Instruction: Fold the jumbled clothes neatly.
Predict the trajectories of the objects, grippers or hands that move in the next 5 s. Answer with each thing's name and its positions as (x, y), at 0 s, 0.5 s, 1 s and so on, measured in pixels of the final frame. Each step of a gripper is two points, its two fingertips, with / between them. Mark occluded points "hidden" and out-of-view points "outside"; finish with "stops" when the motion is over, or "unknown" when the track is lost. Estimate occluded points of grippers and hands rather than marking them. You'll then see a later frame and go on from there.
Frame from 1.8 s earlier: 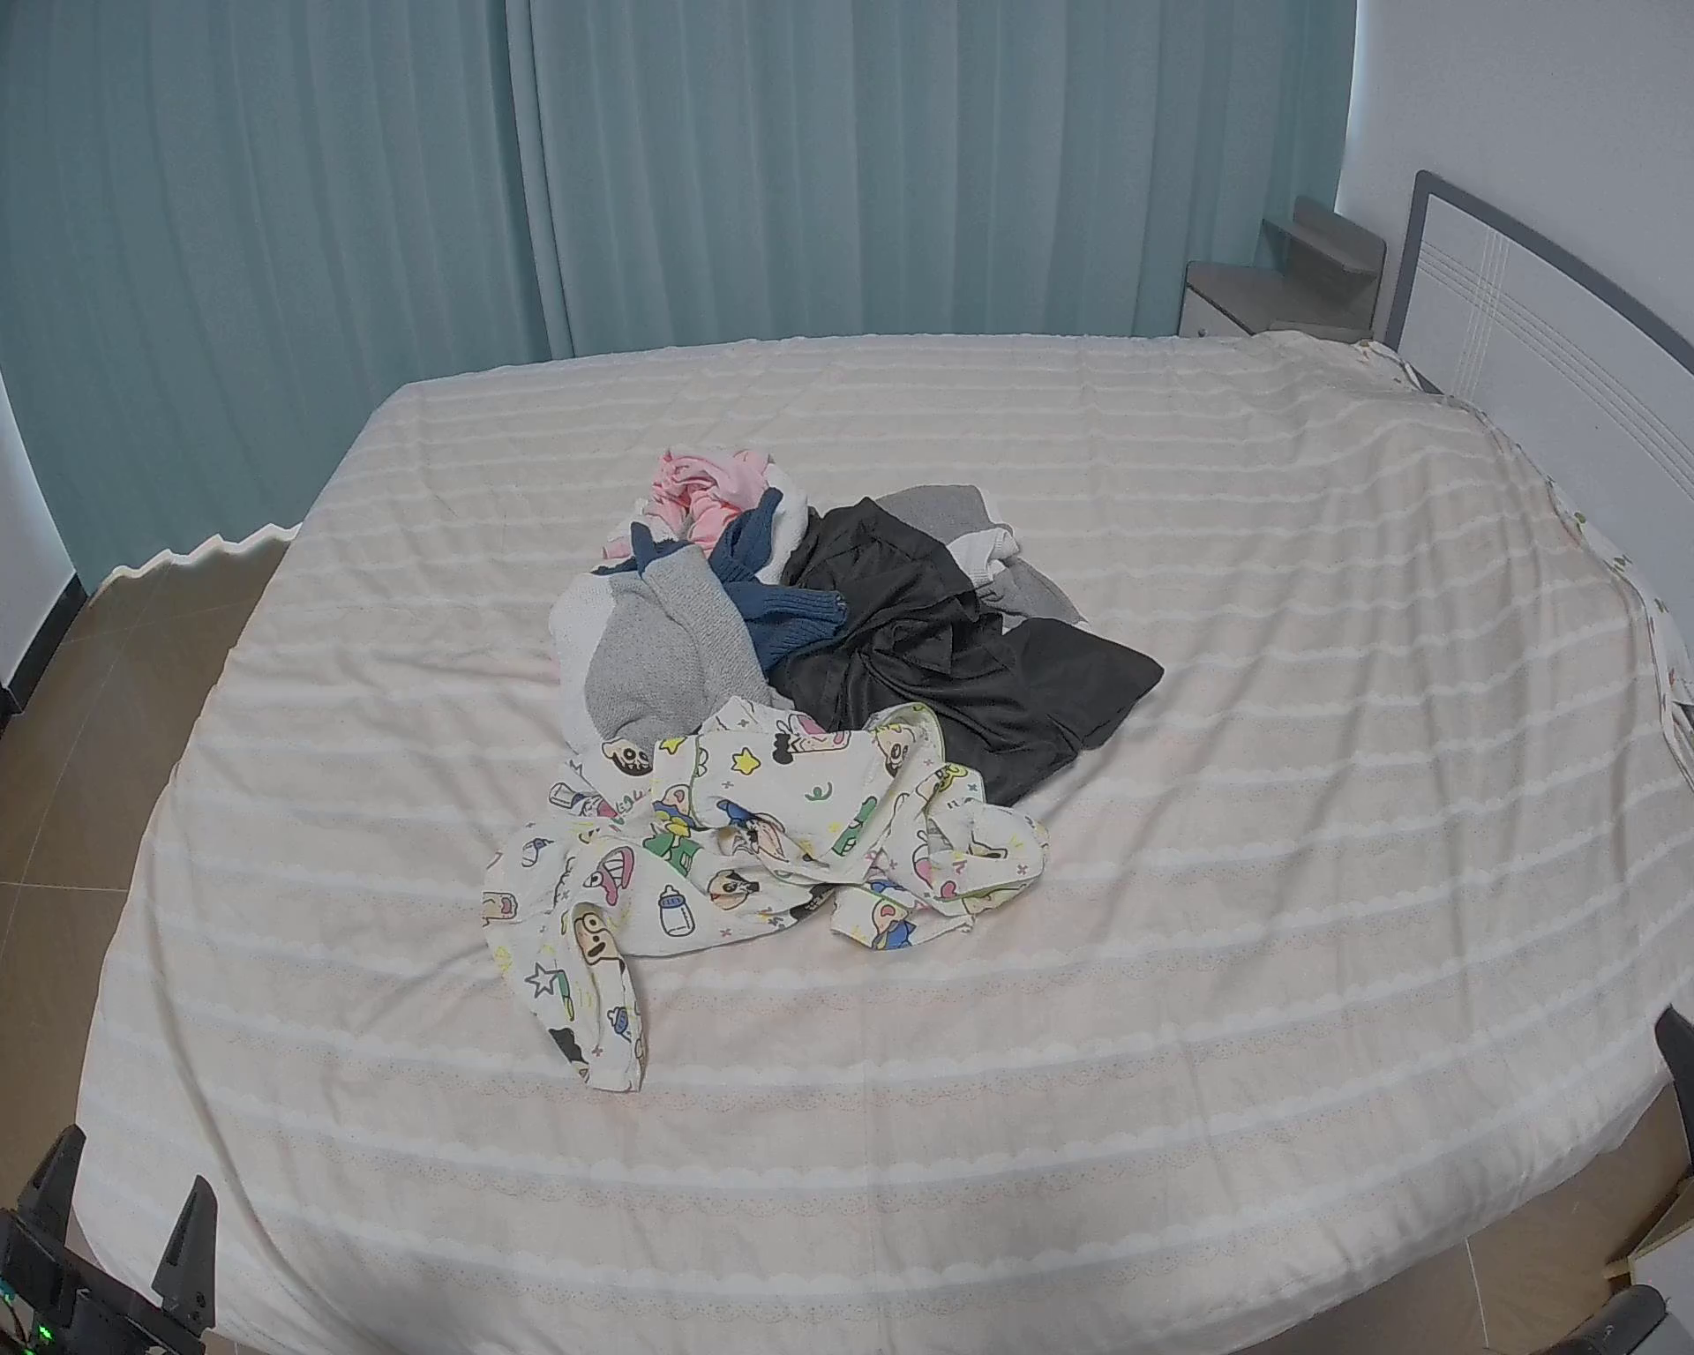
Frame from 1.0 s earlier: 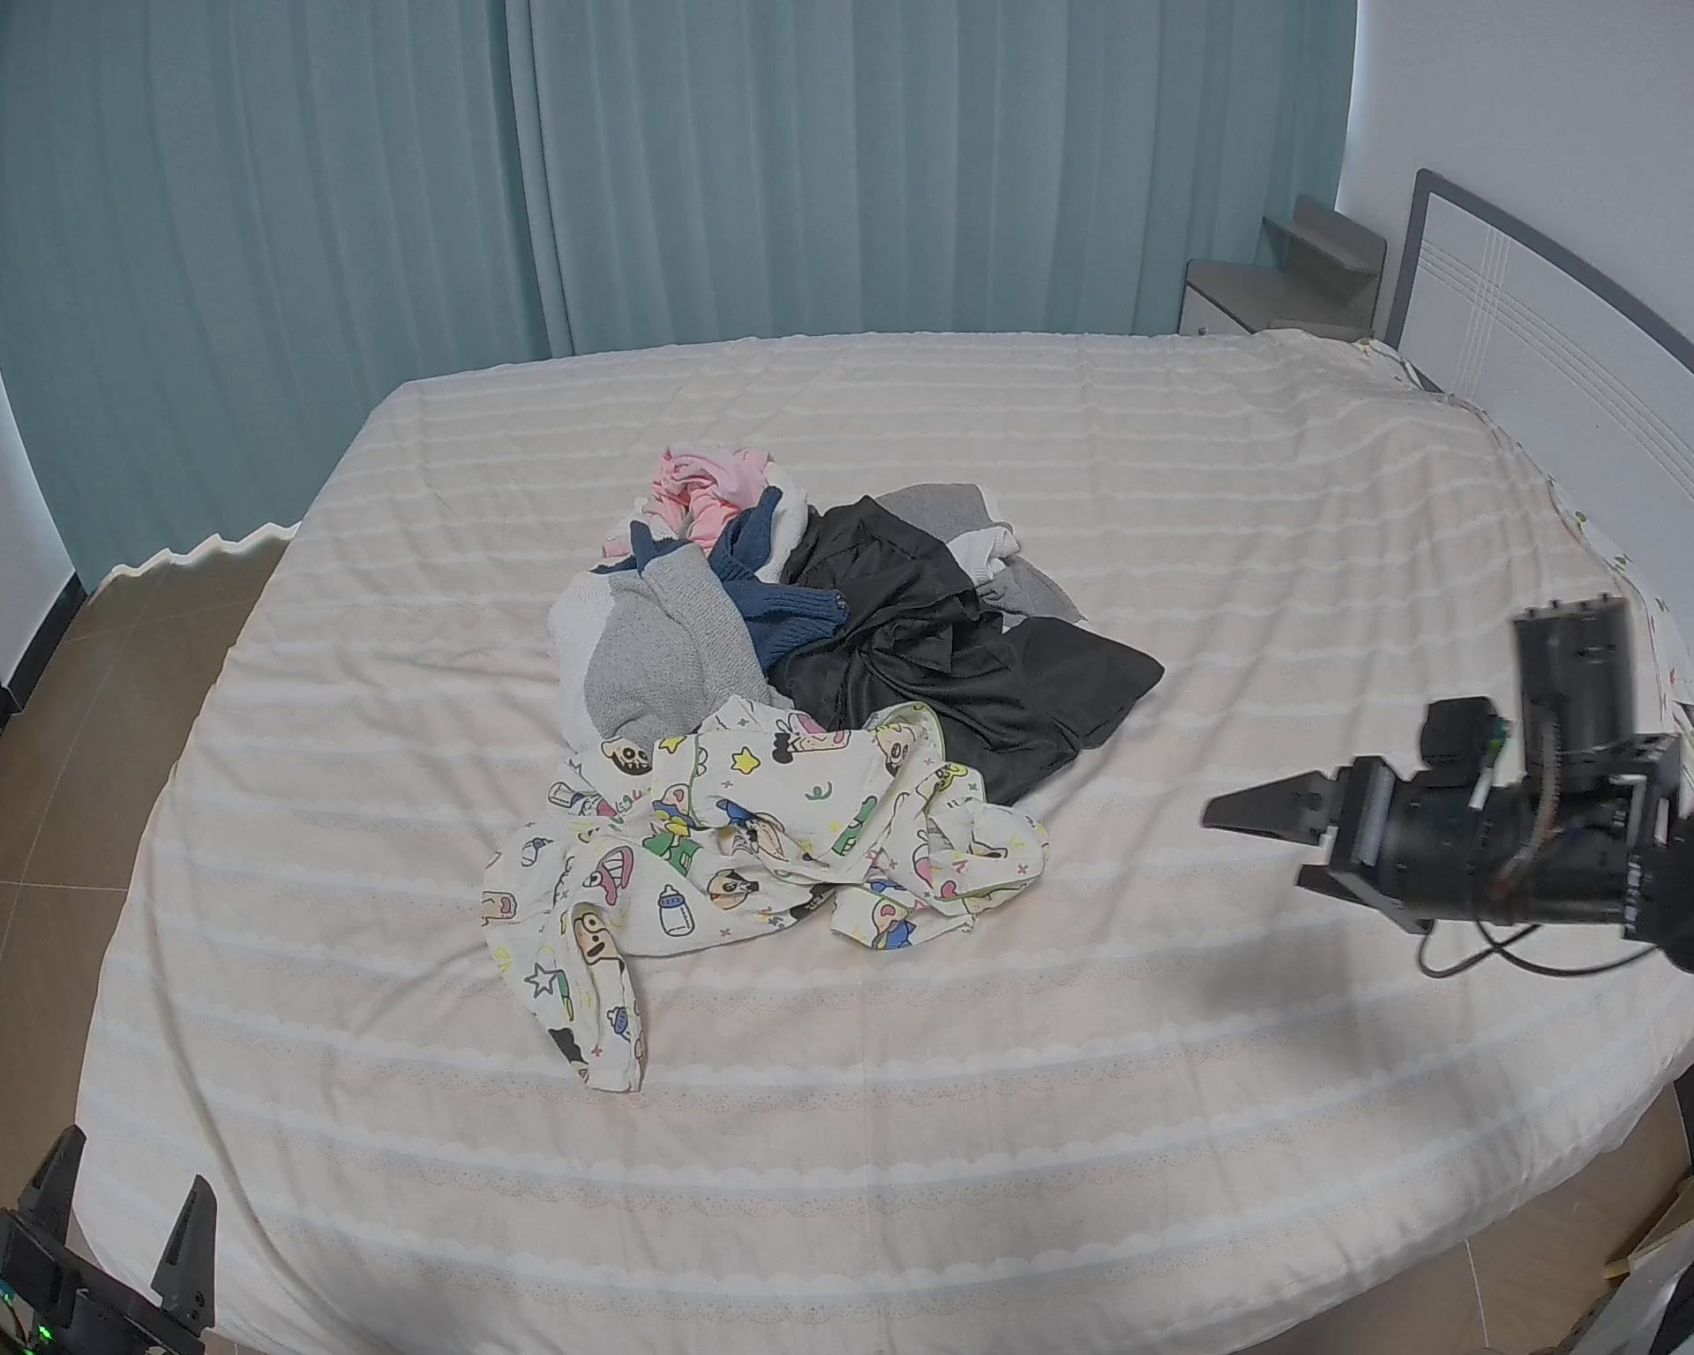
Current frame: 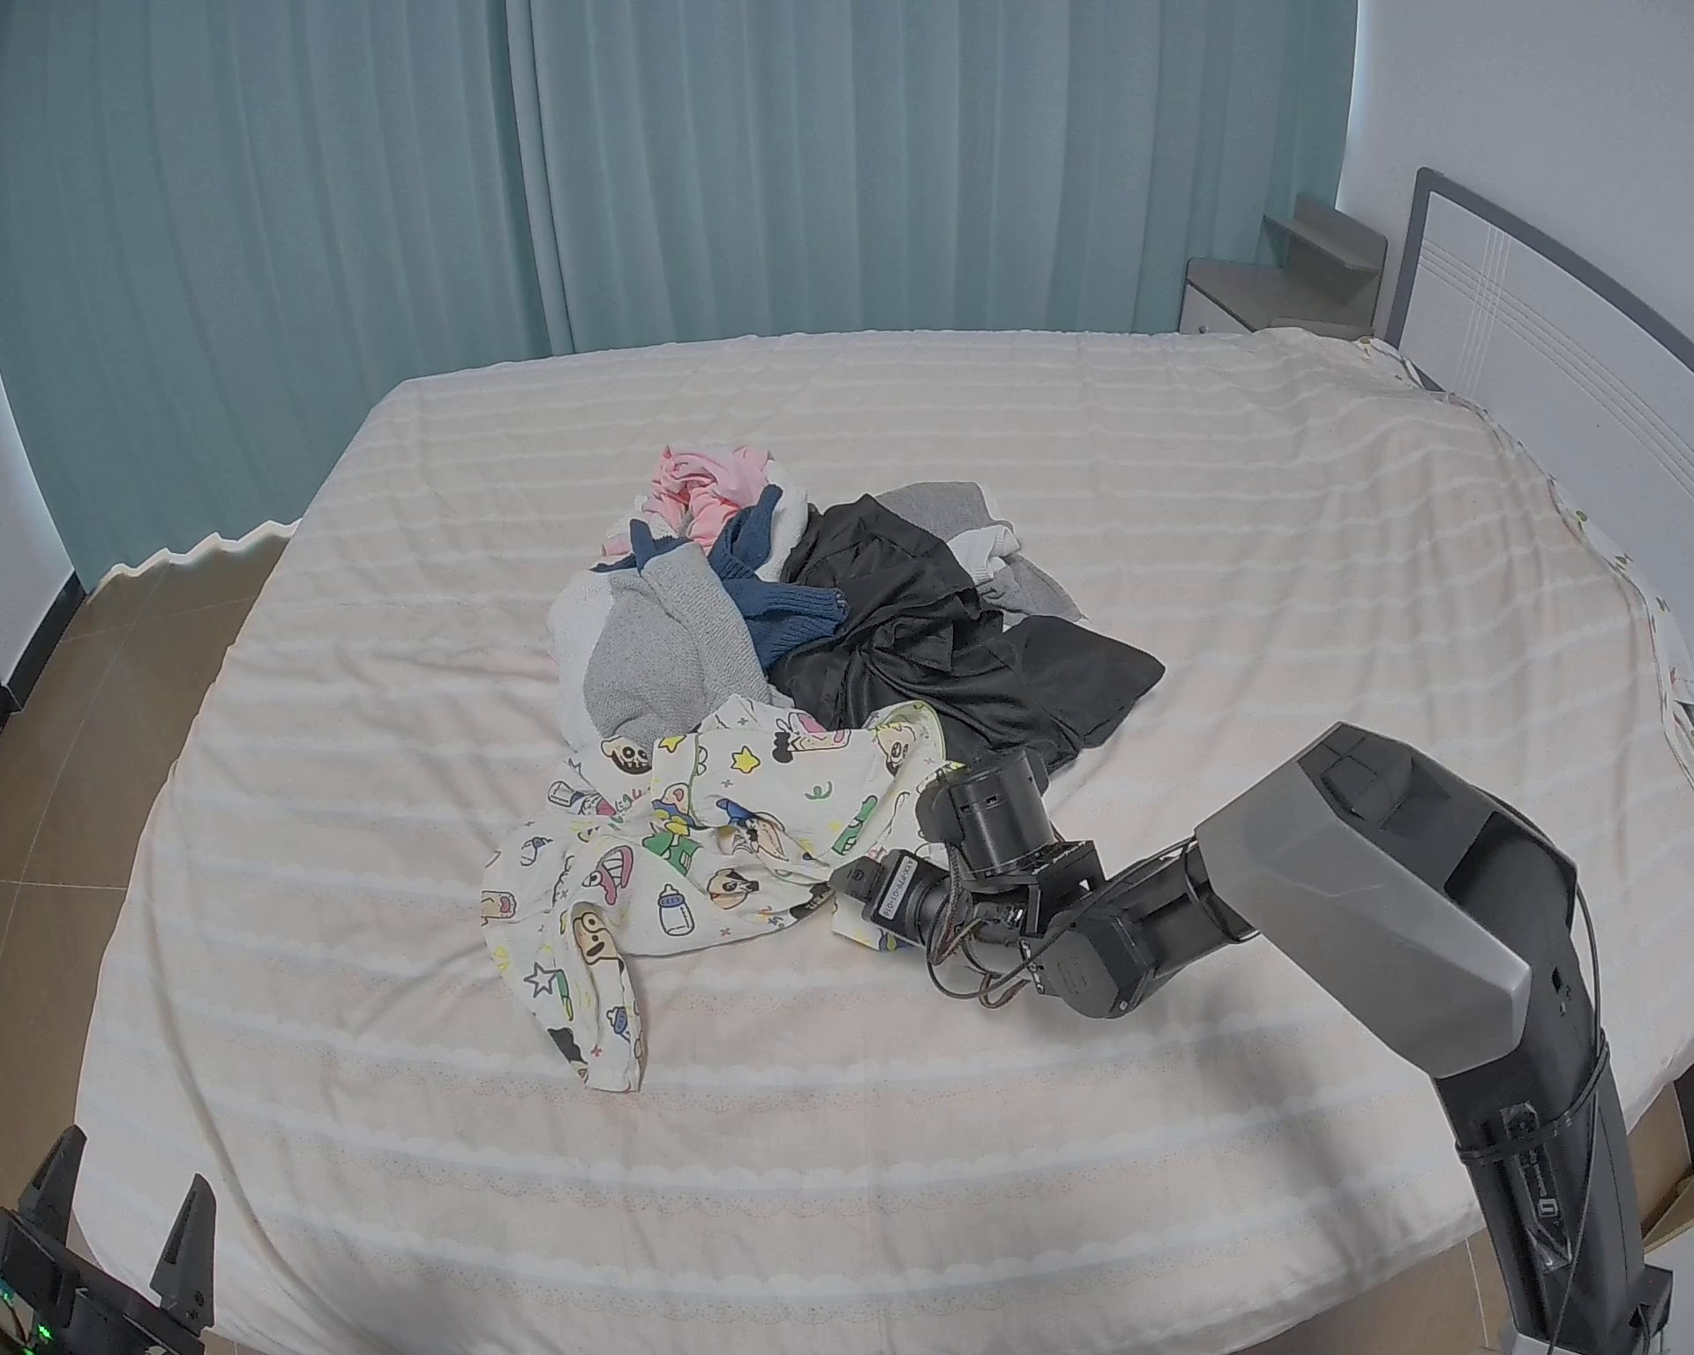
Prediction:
white cartoon-print pajama shirt: (744, 847) (744, 847) (744, 847) (744, 847) (744, 847) (745, 848) (749, 851) (767, 865) (814, 900) (859, 917) (904, 934)
robot's left gripper: (80, 1140)/(197, 1189) (80, 1140)/(197, 1189) (80, 1140)/(197, 1189) (80, 1140)/(197, 1189) (80, 1140)/(197, 1189) (80, 1140)/(197, 1189) (80, 1140)/(197, 1189) (81, 1138)/(201, 1192) outside/(90, 1102) (301, 1008)/(420, 1169) (577, 1124)/(666, 1262)
robot's right gripper: (836, 866)/(938, 919) (830, 849)/(934, 893) (841, 864)/(949, 897) (850, 894)/(966, 888) (837, 888)/(953, 878) (855, 883)/(934, 876) (902, 907)/(909, 907) (960, 908)/(968, 907) (1067, 852)/(1075, 852) (1111, 817)/(1118, 815) (1115, 752)/(1121, 751)

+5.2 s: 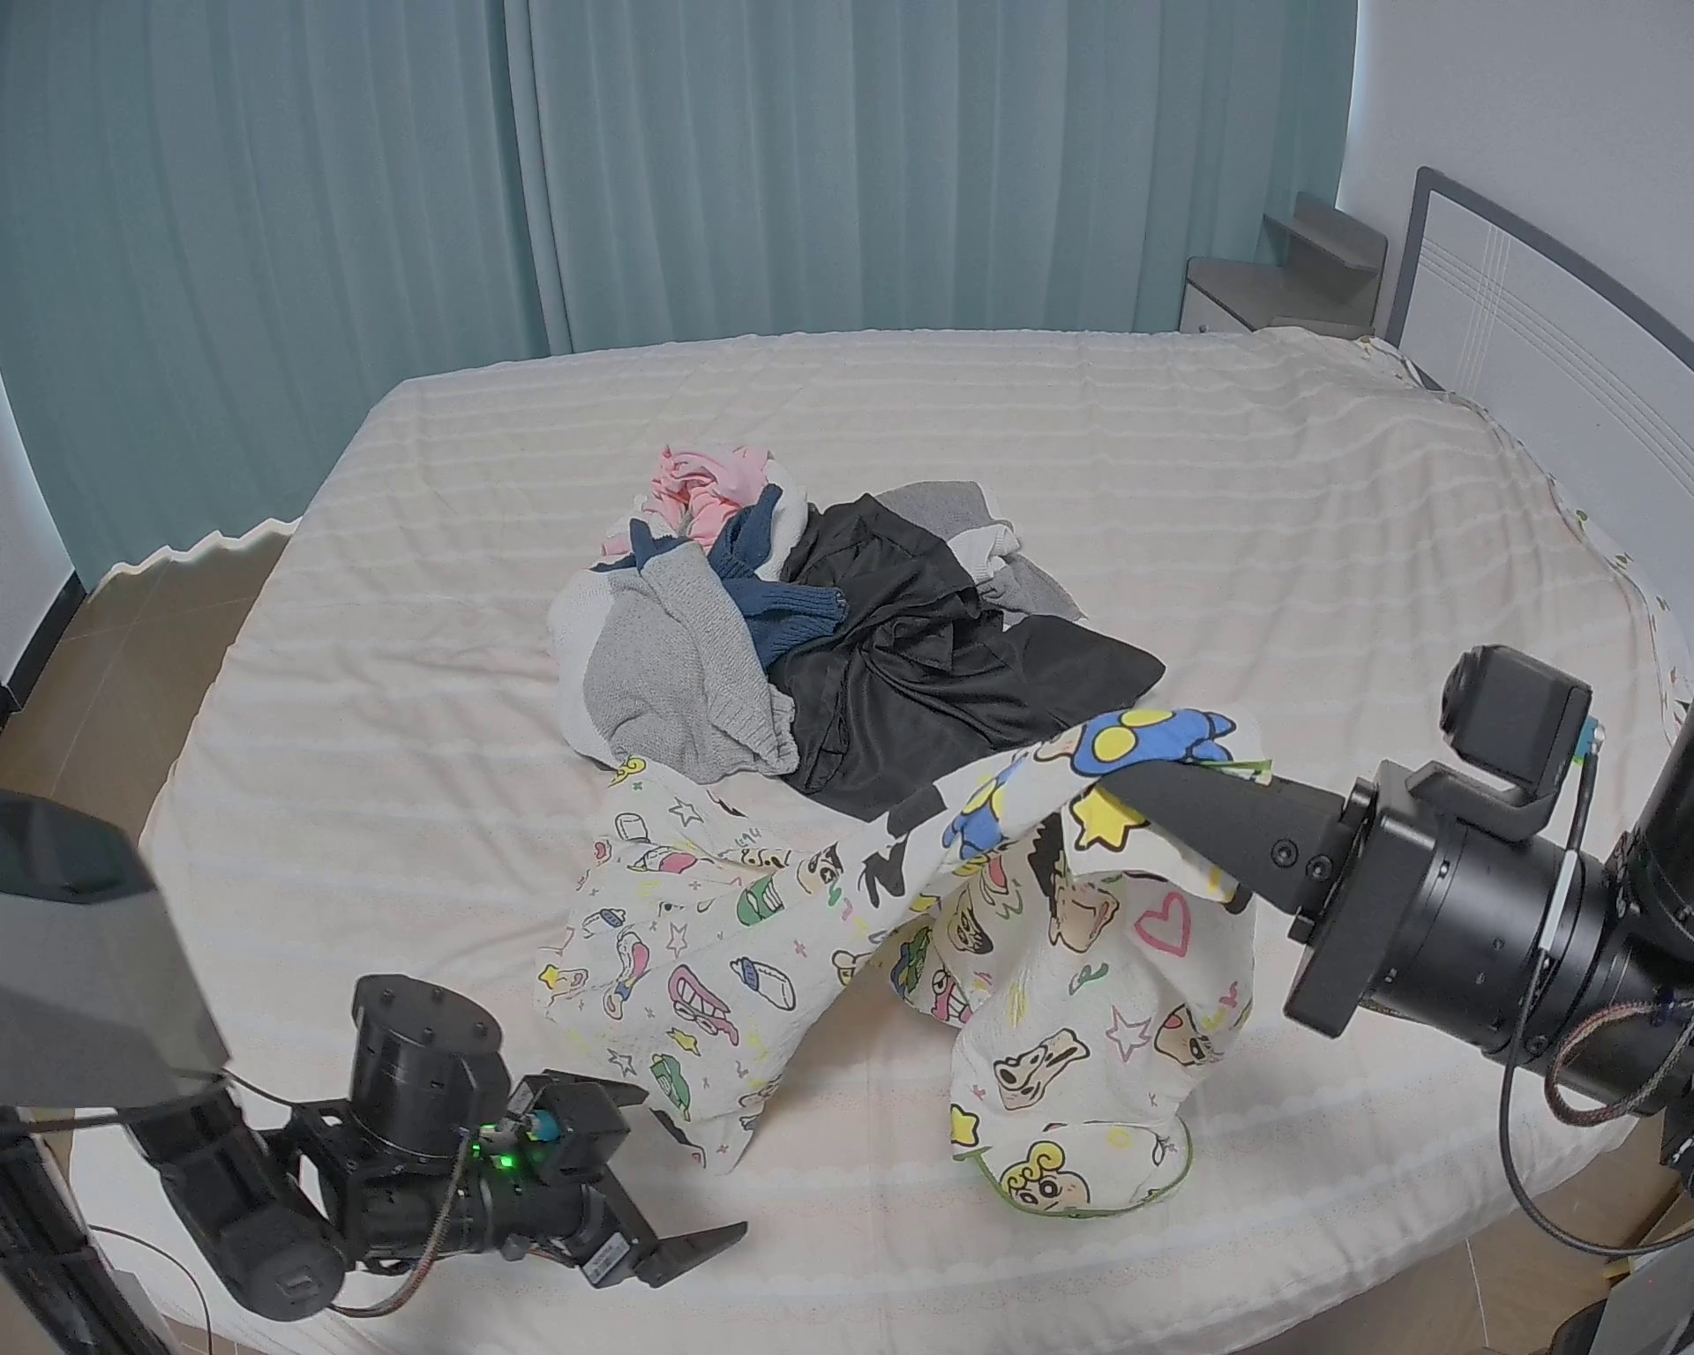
white cartoon-print pajama shirt: (921, 932) (940, 921) (950, 916) (952, 922) (974, 913) (1053, 879) (1053, 805) (989, 710) (926, 615) (901, 621) (886, 636)
robot's left gripper: (641, 1096)/(736, 1222) (699, 1134)/(822, 1209) (743, 1082)/(882, 1122) (763, 1029)/(831, 1038) (766, 1039)/(772, 1040) (655, 952)/(662, 953) (396, 596)/(404, 595) (217, 286)/(224, 282) (174, 277)/(180, 272) (160, 299)/(167, 294) (147, 303)/(153, 298)
robot's right gripper: (1115, 728)/(1121, 727) (1126, 675)/(1131, 675) (1142, 663)/(1147, 663) (1143, 679)/(1148, 679) (1205, 650)/(1210, 651) (1313, 627)/(1317, 630) (1479, 485)/(1480, 489) (1627, 345)/(1624, 350) (1648, 346)/(1645, 350) (1637, 355)/(1634, 359) (1624, 366)/(1621, 370)

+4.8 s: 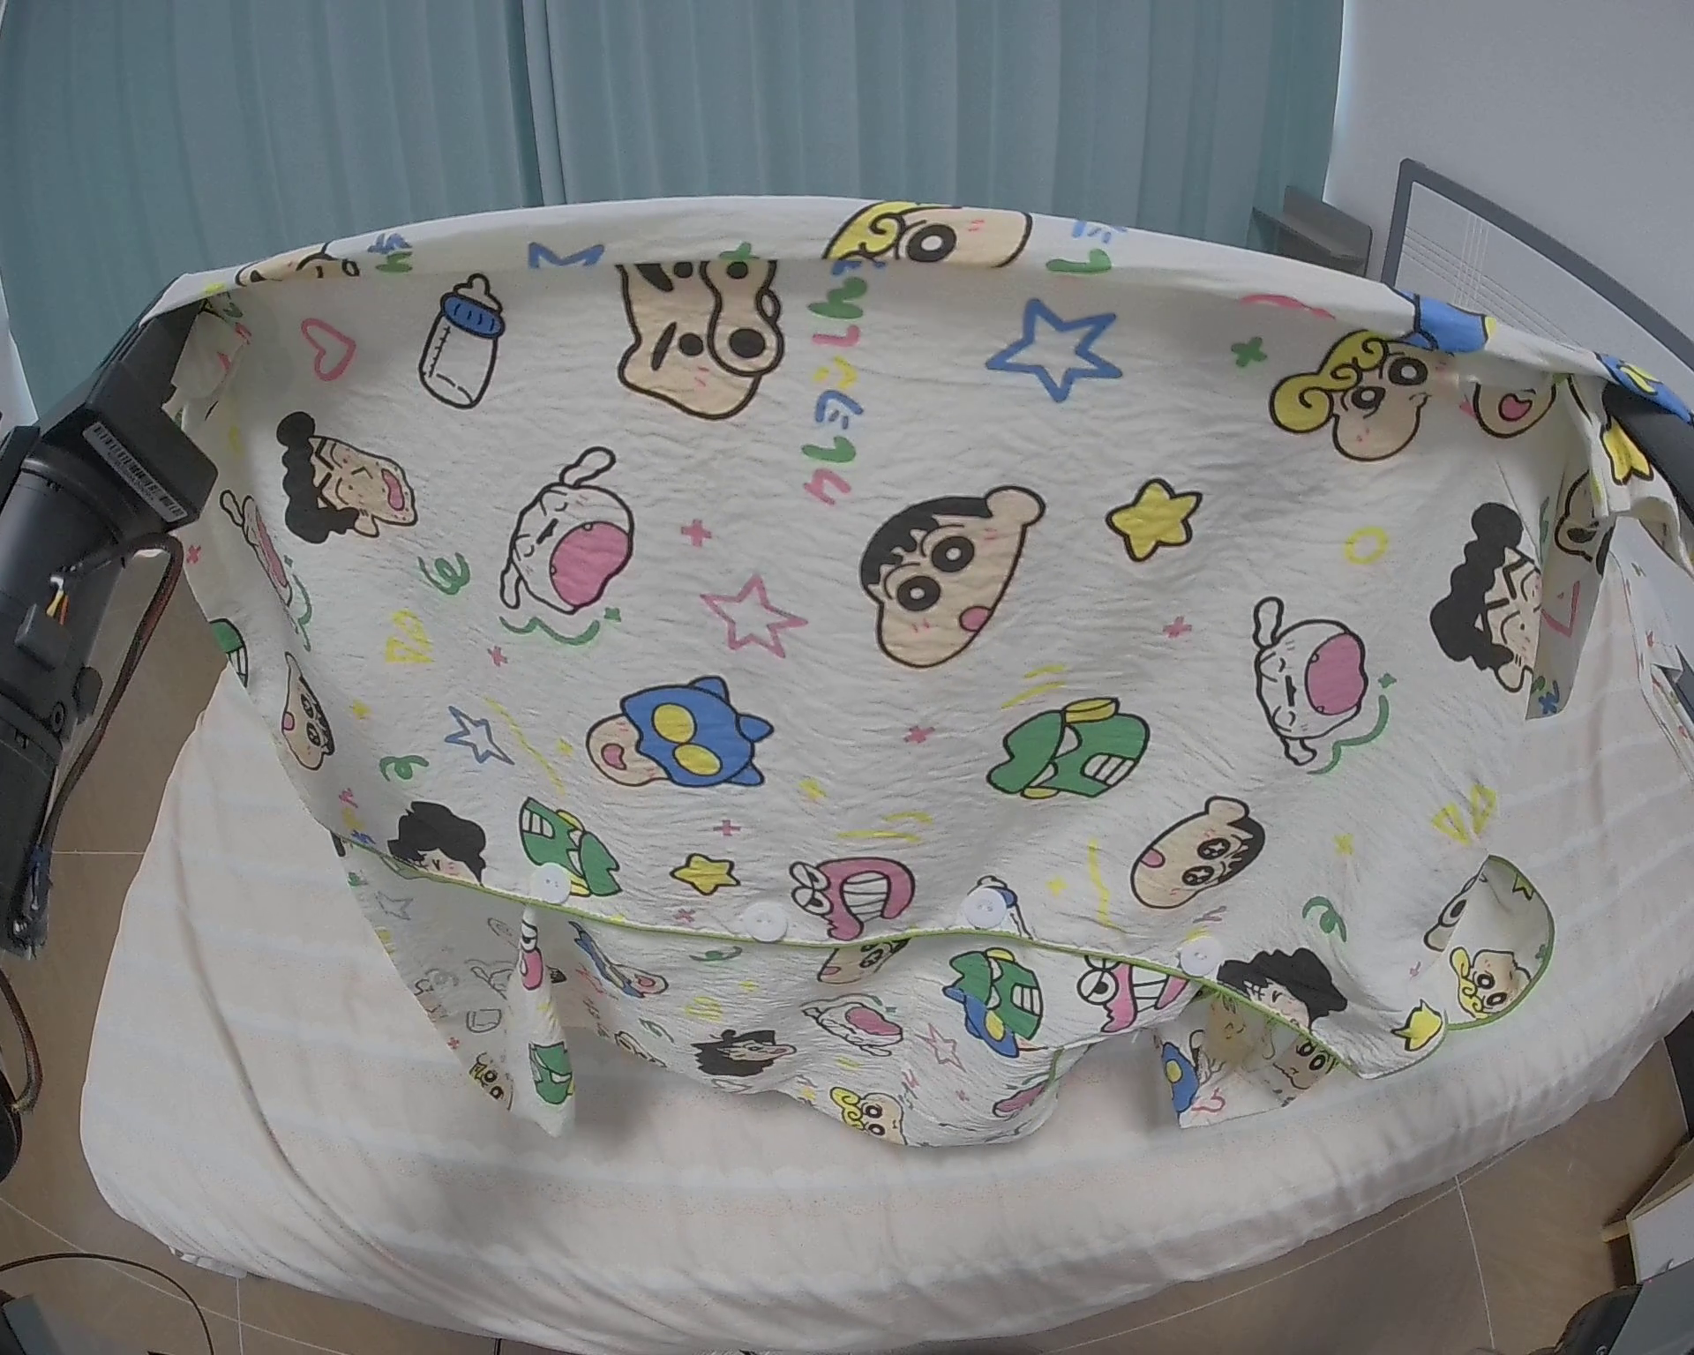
white cartoon-print pajama shirt: (895, 643) (873, 625) (852, 630) (839, 643) (829, 653) (826, 655) (852, 623) (861, 687) (865, 774) (867, 859) (859, 933)
robot's left gripper: (152, 302)/(158, 297) (137, 309)/(143, 304) (117, 331)/(123, 327) (106, 346)/(112, 342) (102, 364)/(107, 359) (103, 377)/(109, 373) (83, 383)/(88, 379) (58, 393)/(63, 388) (109, 520)/(115, 517) (240, 636)/(247, 634) (328, 666)/(334, 665)
robot's right gripper: (1630, 364)/(1626, 369) (1607, 370)/(1605, 374) (1583, 373)/(1581, 377) (1564, 336)/(1562, 342) (1552, 355)/(1550, 359) (1565, 350)/(1563, 356) (1613, 329)/(1610, 334) (1651, 324)/(1647, 329) (1560, 422)/(1559, 426) (1433, 581)/(1436, 583) (1339, 611)/(1343, 612)

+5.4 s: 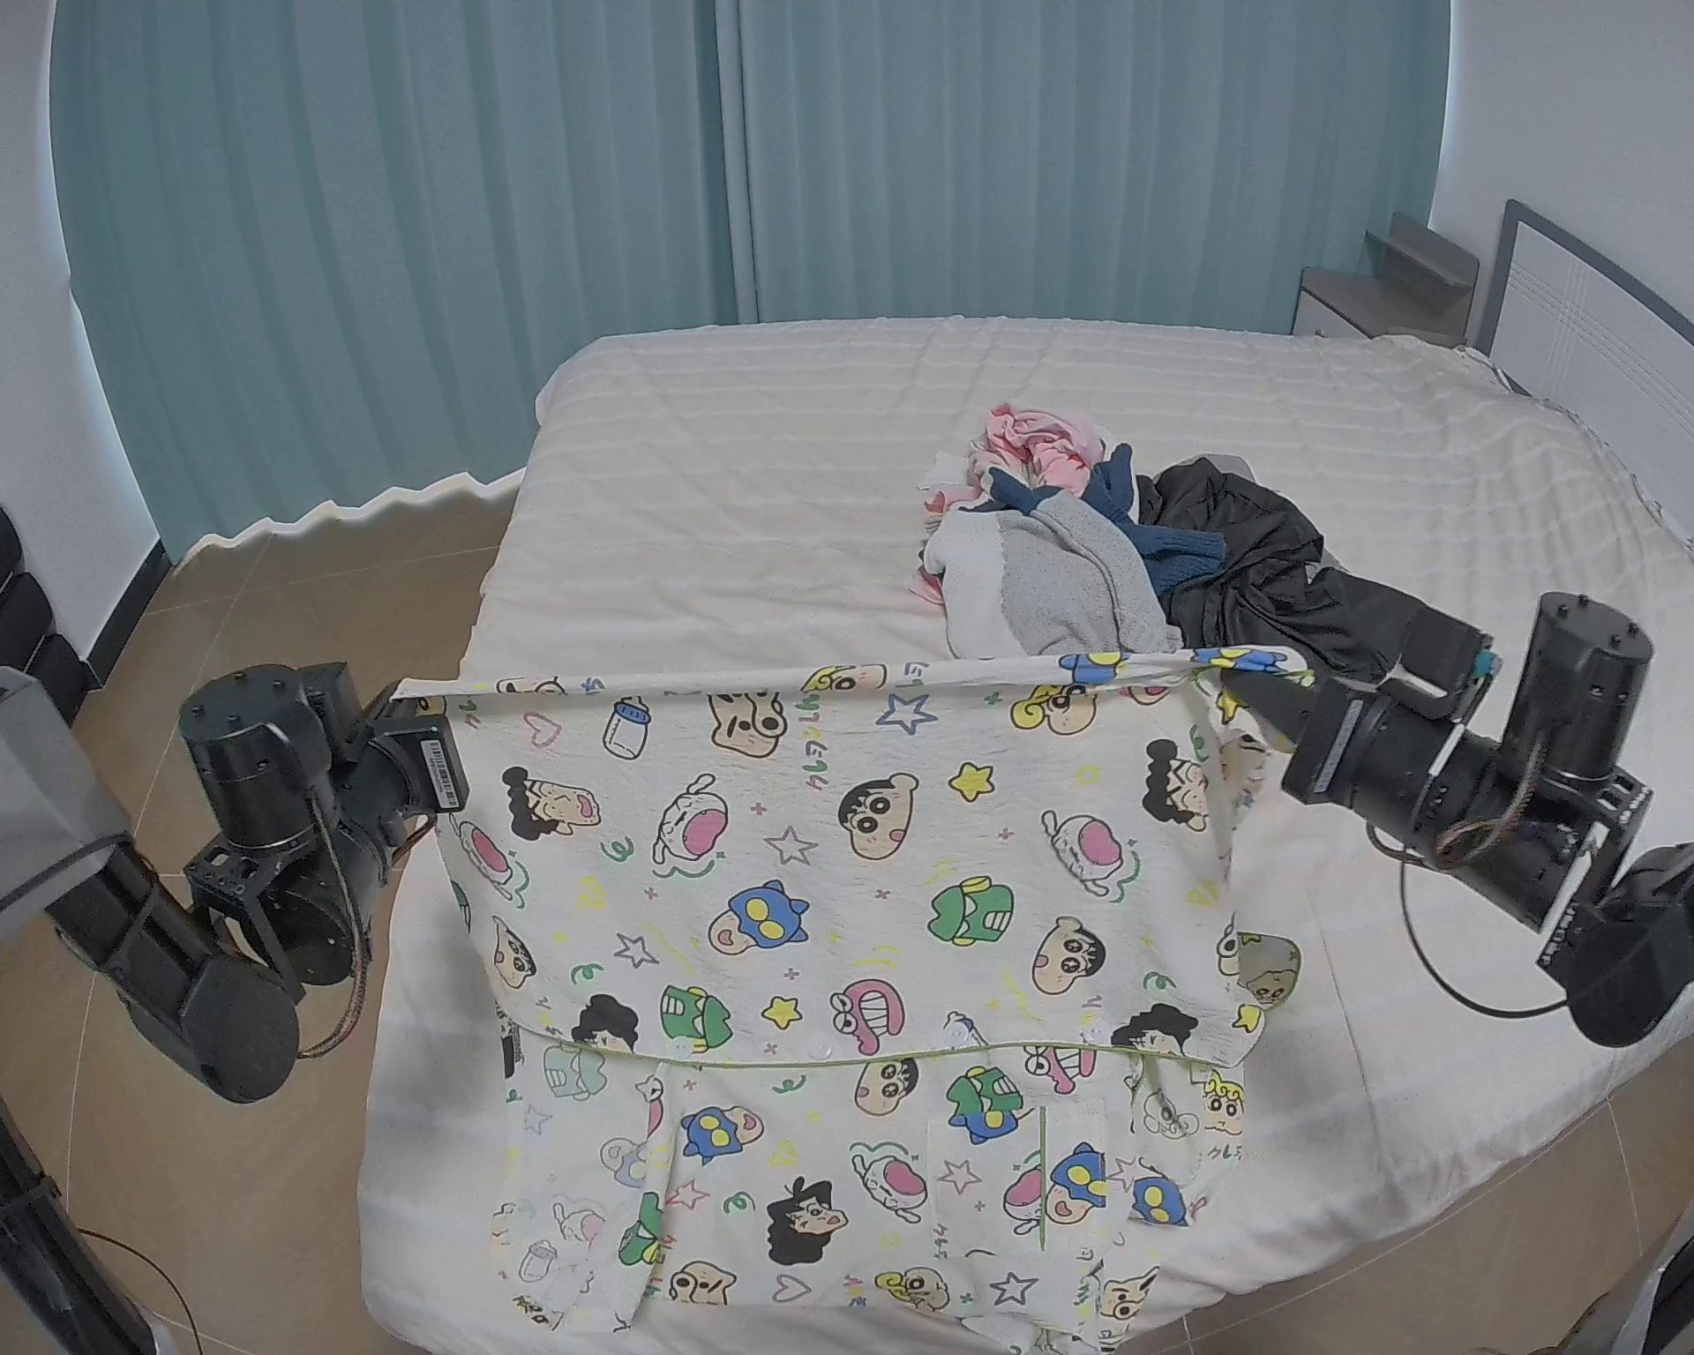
white cartoon-print pajama shirt: (852, 992) (846, 1034) (841, 1064) (838, 1081) (836, 1096) stops
robot's left gripper: (386, 693)/(392, 692) (452, 733)/(458, 732) (488, 761)/(493, 760) (487, 775)/(492, 775) (408, 756)/(513, 731) (368, 790)/(478, 763) (352, 970)/(442, 921) (428, 1004)/(507, 958) (462, 1000)/(547, 969) (475, 1001)/(559, 972) (501, 1008)/(554, 989)
robot's right gripper: (1240, 653)/(1245, 654) (1155, 731)/(1162, 732) (1111, 762)/(1118, 763) (1082, 781)/(1098, 783) (1060, 791)/(1160, 802) (1125, 839)/(1221, 861) (1160, 939)/(1253, 955) (1198, 979)/(1289, 992) (1192, 964)/(1281, 971) stops

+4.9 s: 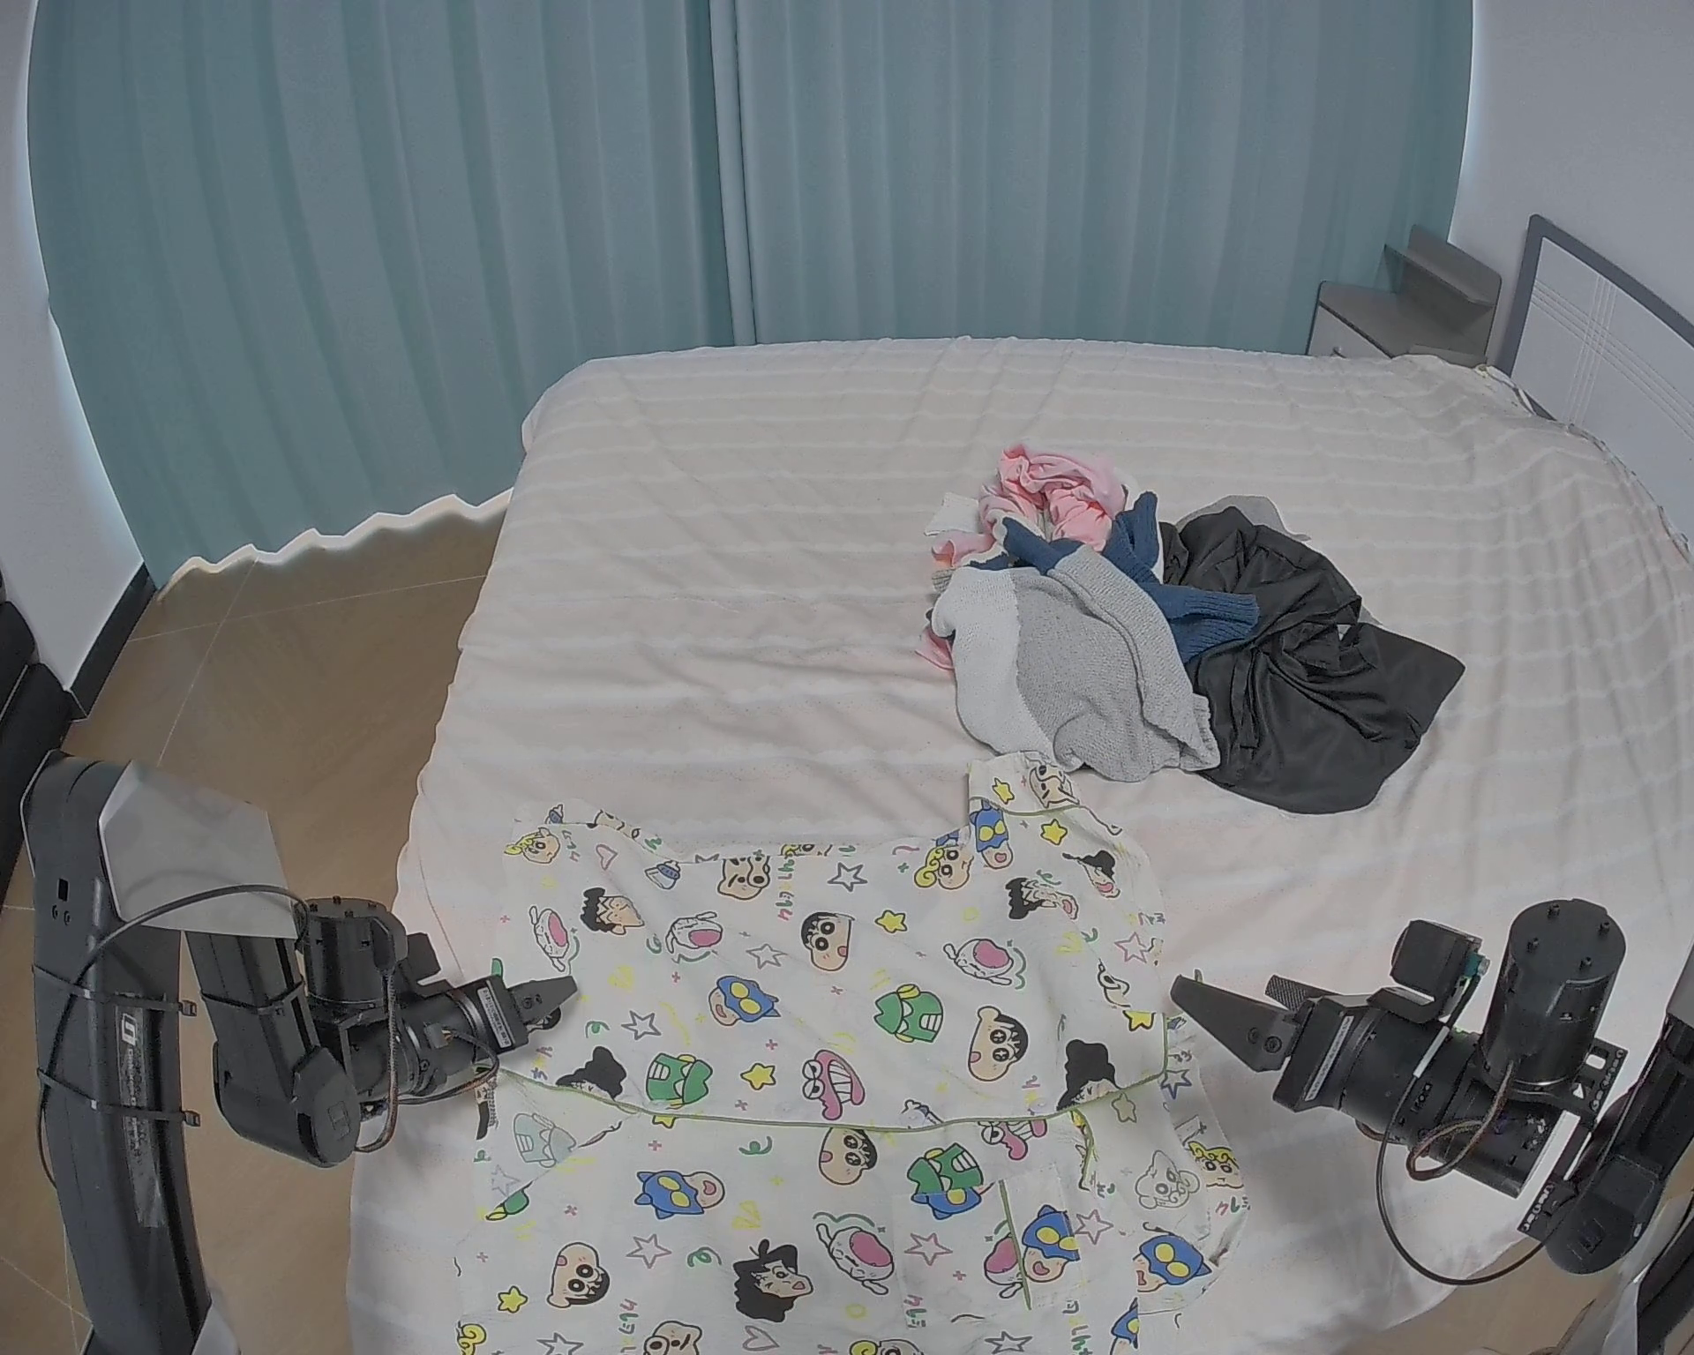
white cartoon-print pajama shirt: (836, 1096) (834, 1093) (812, 1078) (795, 1075) (788, 1075) (786, 1075) (786, 1075) (790, 1068) (794, 1060) stops
robot's left gripper: (491, 1008)/(566, 981) (510, 993)/(514, 992) (421, 953)/(425, 952) (387, 939)/(390, 938) (378, 936)/(382, 934) (375, 941)/(379, 939) (378, 942)/(382, 940) (371, 922)/(374, 920) (376, 900)/(379, 898) (373, 904)/(387, 898) (330, 866)/(406, 828)
robot's right gripper: (1185, 971)/(1274, 975) (1182, 976)/(1272, 979) (1173, 980)/(1265, 988) (1173, 923)/(1261, 947) (1096, 855)/(1185, 887) (1027, 808)/(1117, 837) (1044, 811)/(1070, 820) (1075, 733)/(1079, 735) (1082, 674)/(1086, 676) (1073, 672)/(1103, 683) (1058, 714)/(1149, 749)

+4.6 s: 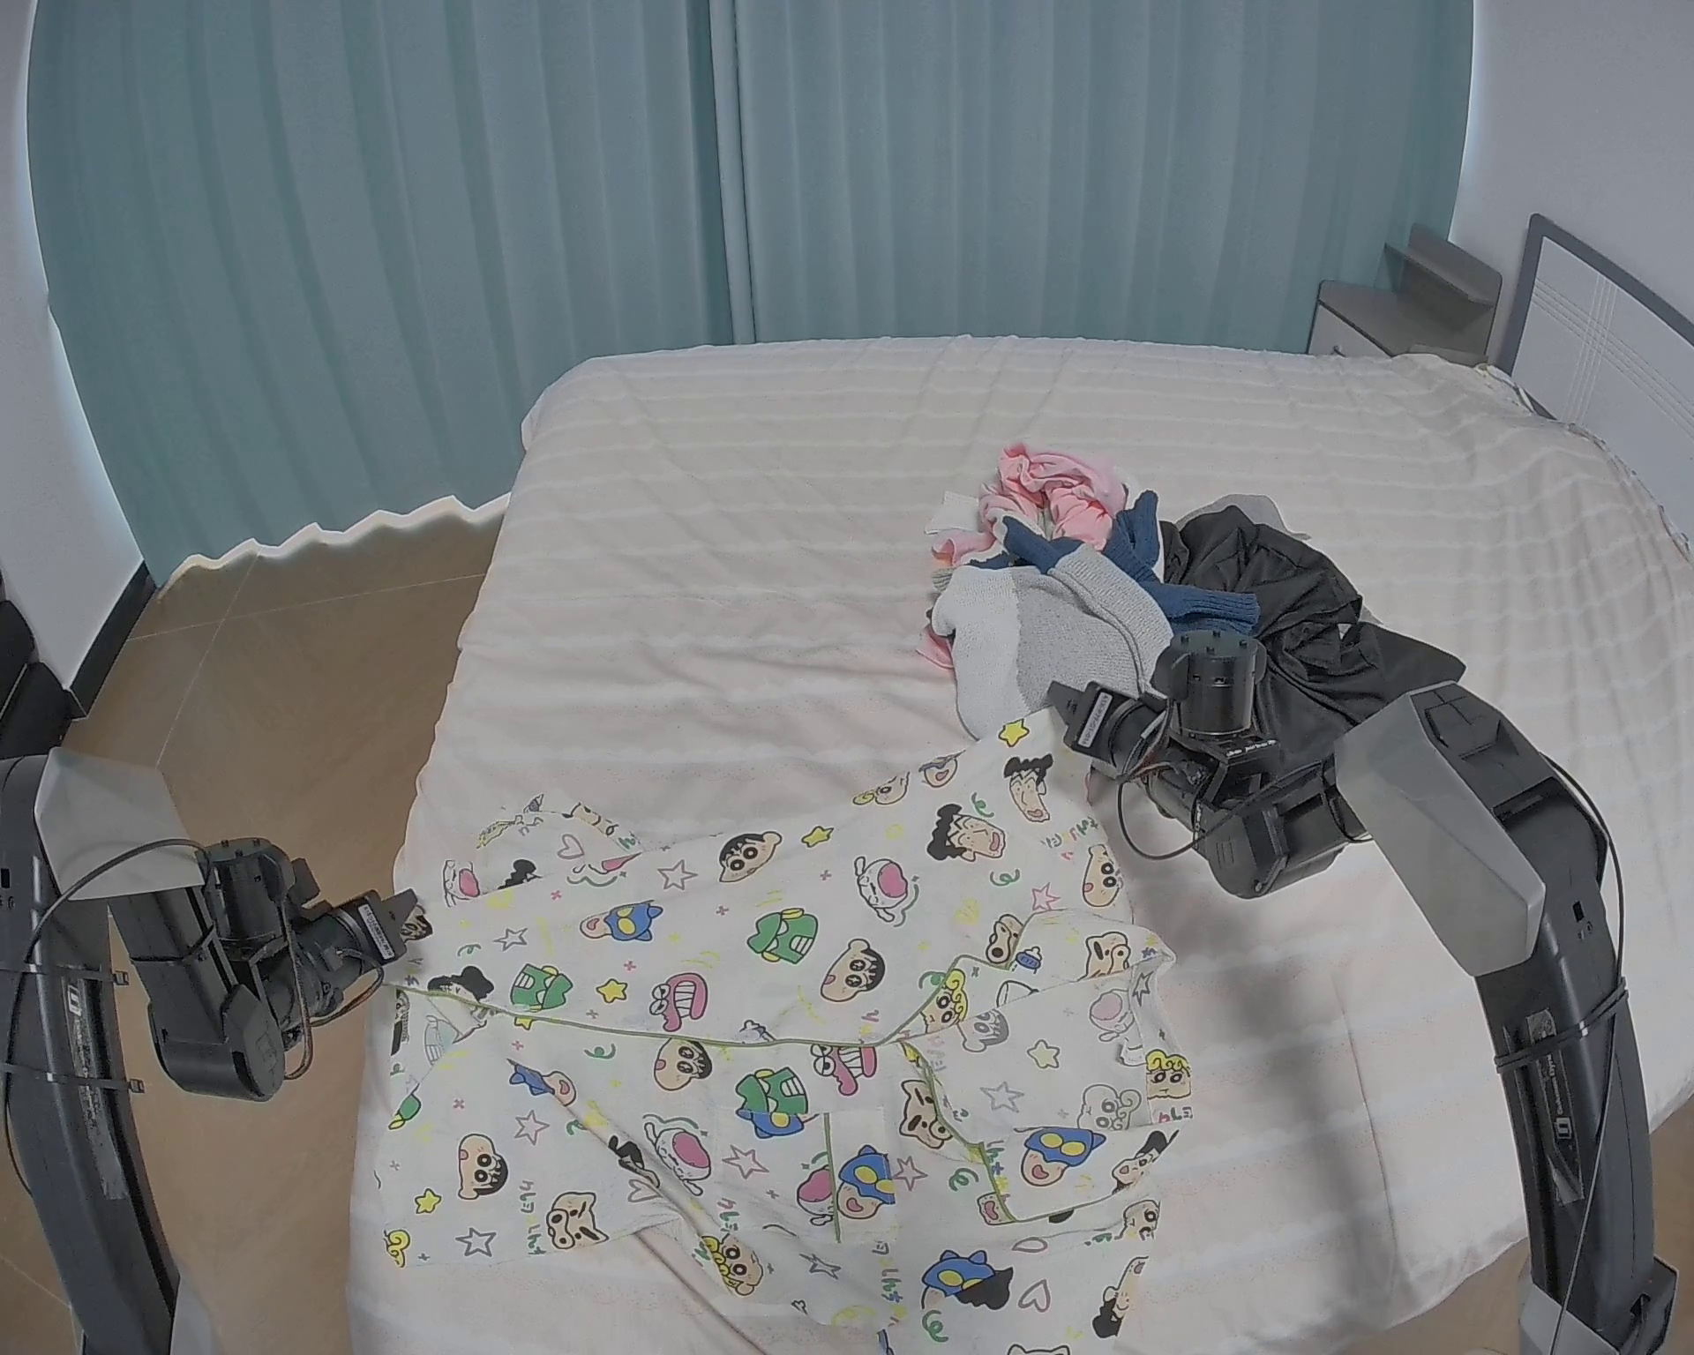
white cartoon-print pajama shirt: (799, 1051) (799, 1052) (799, 1053) (799, 1053) (797, 1051) (790, 1037) (785, 1027) (783, 1027) (783, 1025) (783, 973) (783, 909)
robot's left gripper: (362, 911)/(403, 894) (333, 848)/(409, 808) (423, 782)/(505, 749) (513, 823)/(599, 806) (551, 802)/(565, 799) (531, 728)/(535, 727) (518, 683)/(522, 682) (470, 710)/(561, 685) (422, 811)/(518, 780) (366, 971)/(453, 928) (354, 1001)/(420, 932)
robot's right gripper: (1055, 677)/(1119, 702) (1065, 717)/(1157, 752) (1077, 795)/(1182, 827) (1101, 835)/(1207, 867) (1084, 857)/(1192, 885) (1079, 863)/(1187, 894) (1071, 866)/(1178, 895) (1073, 884)/(1180, 911) (1080, 940)/(1188, 959) (1068, 1076)/(1178, 1078) (1038, 1194)/(1150, 1185)

